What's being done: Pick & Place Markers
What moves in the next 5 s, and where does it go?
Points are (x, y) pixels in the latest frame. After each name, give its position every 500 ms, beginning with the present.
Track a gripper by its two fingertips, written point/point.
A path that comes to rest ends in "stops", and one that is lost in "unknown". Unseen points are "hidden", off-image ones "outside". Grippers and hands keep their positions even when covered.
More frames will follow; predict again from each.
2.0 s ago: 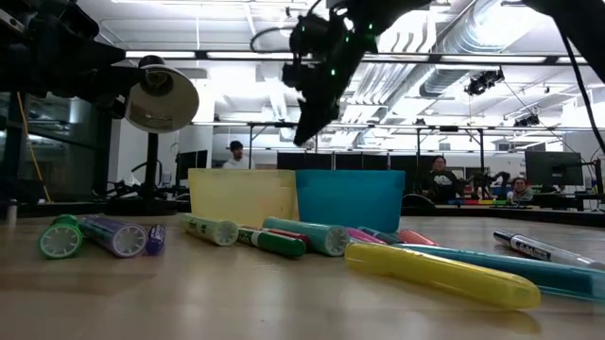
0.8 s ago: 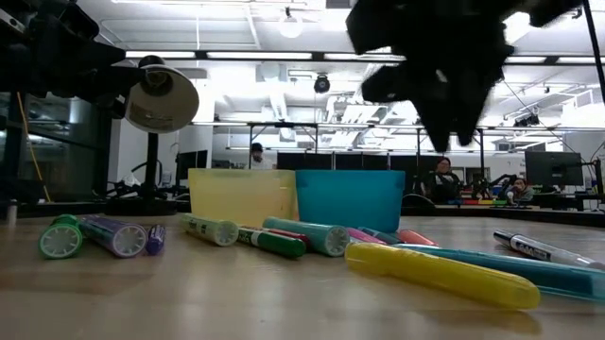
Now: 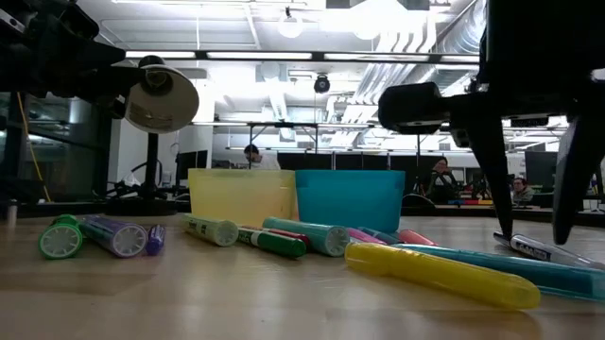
white marker with black cap: (544, 251) (543, 251) (543, 251) (545, 251) (537, 249) (528, 247) (475, 229) (423, 169) (383, 154) (348, 150) (335, 158)
right gripper: (508, 239)/(560, 244) (514, 256)/(565, 261) (516, 258)/(566, 262) (519, 258)/(567, 261) (517, 257)/(556, 260) (514, 256)/(545, 259) (473, 227)/(495, 229) (425, 161)/(440, 162) (384, 148)/(396, 150) (349, 146)/(359, 150) (333, 156)/(343, 160)

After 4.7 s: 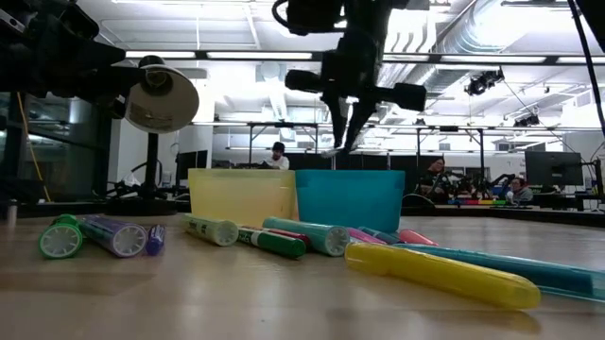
white marker with black cap: (336, 151) (334, 162) (333, 174) hidden hidden hidden hidden hidden hidden hidden hidden
right gripper: (337, 148)/(346, 153) (331, 161)/(341, 165) (326, 174)/(336, 177) (323, 172)/(334, 175) (323, 139)/(332, 142) (338, 107)/(347, 112) (381, 112)/(398, 119) (409, 151)/(439, 157) (406, 193)/(446, 194) (399, 222)/(445, 221) (386, 235)/(433, 233)

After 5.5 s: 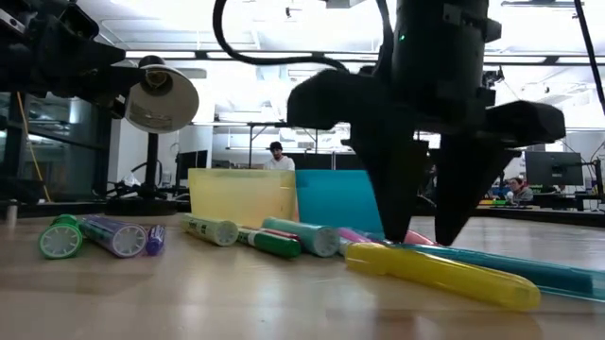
red plastic case: (418, 240) (419, 241) (427, 243) (433, 243) (438, 243) (423, 216) (339, 158) (268, 148) (270, 158) hidden hidden
right gripper: (395, 245)/(444, 246) (400, 247)/(446, 248) (408, 248)/(443, 246) (416, 248)/(444, 246) (426, 250)/(442, 246) (413, 225)/(426, 221) (331, 164)/(344, 159) (262, 152)/(273, 151) (264, 161)/(278, 159) (280, 153)/(296, 153) (297, 145)/(314, 147)

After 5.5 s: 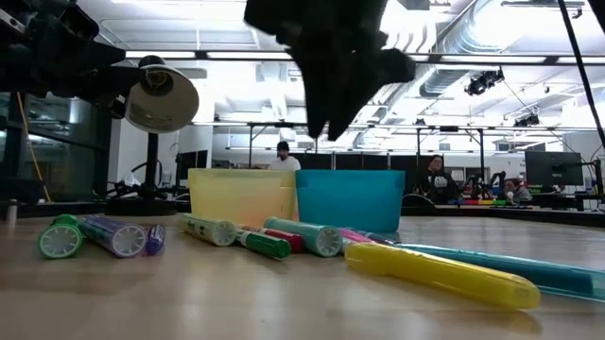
teal plastic case: (506, 269) (506, 269) (506, 269) (506, 269) (506, 269) (506, 269) (499, 267) (483, 262) (467, 256) (447, 244) (417, 186)
marker with dark red cap: (380, 242) (380, 242) (380, 242) (380, 242) (380, 242) (380, 242) (380, 241) (380, 241) (380, 240) (385, 239) (395, 238)
right gripper: (314, 138)/(333, 141) (397, 125)/(402, 125) (465, 144)/(461, 146) (510, 202)/(493, 208) (535, 254)/(501, 247) (537, 292)/(496, 269) (534, 291)/(494, 269) (522, 280)/(492, 265) (510, 269)/(489, 261) (490, 260)/(473, 249) (455, 200)/(444, 191)

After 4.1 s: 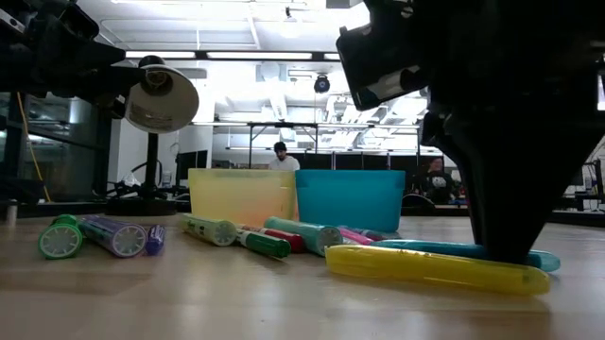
teal plastic case: (464, 255) (442, 241) (411, 172) (304, 136) (234, 123) (247, 134) (260, 145) (269, 153) (272, 156) hidden hidden
marker with dark red cap: (380, 240) (386, 239) (397, 238) (415, 237) (435, 237) (455, 236) (476, 235) (495, 234) (512, 232) (526, 230) (535, 229)
right gripper: (508, 267)/(489, 261) (485, 258)/(469, 246) (447, 185)/(438, 178) (325, 149)/(327, 143) (243, 136)/(251, 130) (252, 145)/(261, 140) (262, 153)/(270, 150) (269, 160)/(278, 157) (272, 163)/(282, 161) (266, 162)/(282, 160) (264, 156)/(279, 159)

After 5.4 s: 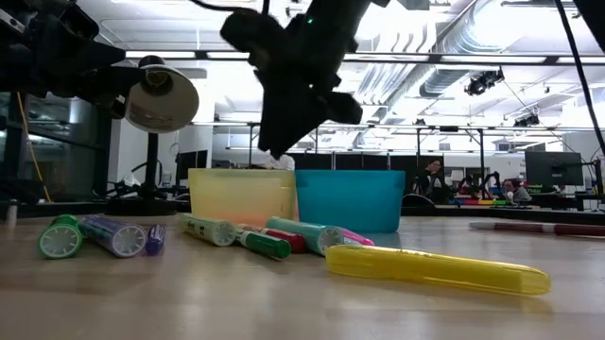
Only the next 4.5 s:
right gripper: (263, 151)/(276, 159) (355, 142)/(363, 144) (452, 149)/(457, 147) (526, 181)/(523, 179) (529, 189)/(525, 188) (522, 204)/(518, 203) (516, 221)/(513, 220) stops

